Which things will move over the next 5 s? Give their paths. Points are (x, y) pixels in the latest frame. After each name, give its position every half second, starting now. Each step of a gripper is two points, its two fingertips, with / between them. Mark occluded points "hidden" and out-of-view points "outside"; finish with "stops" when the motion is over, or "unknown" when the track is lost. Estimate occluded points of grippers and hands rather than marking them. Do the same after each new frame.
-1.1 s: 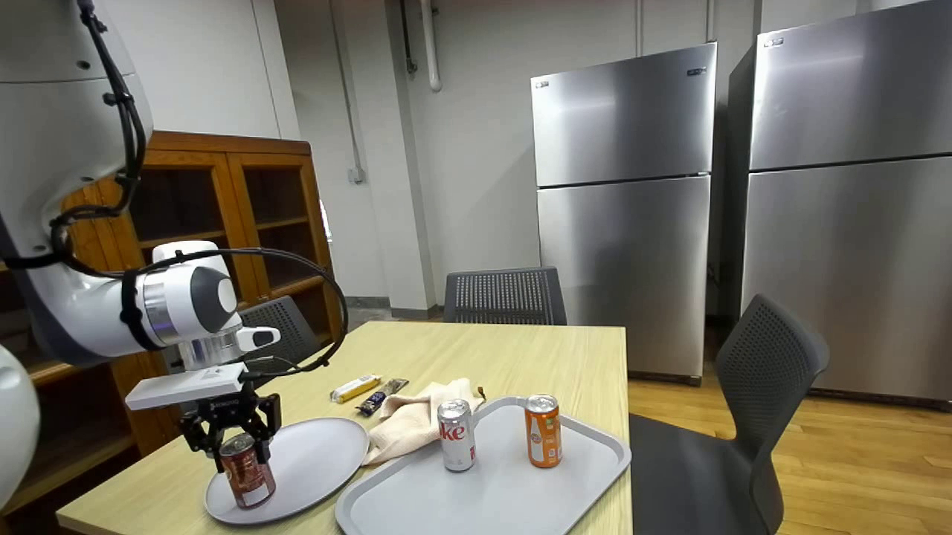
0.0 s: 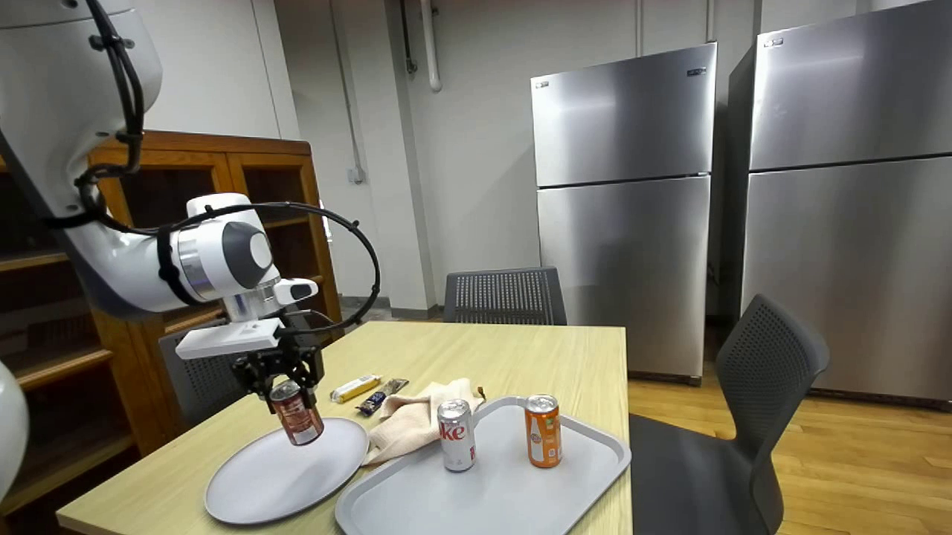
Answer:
dark red soda can: (296, 413) (320, 411) (344, 411) (365, 426) (392, 445) (418, 466) (437, 486) (448, 495) stops
gripper: (311, 404)/(278, 410) (336, 396)/(306, 399) (357, 402)/(328, 405) (378, 417)/(347, 418) (404, 439)/(371, 438) (433, 459)/(400, 454) (453, 482)/(419, 474) (466, 486)/(428, 476) (479, 438)/(430, 428) (463, 393)/(416, 389) (427, 367)/(380, 369)

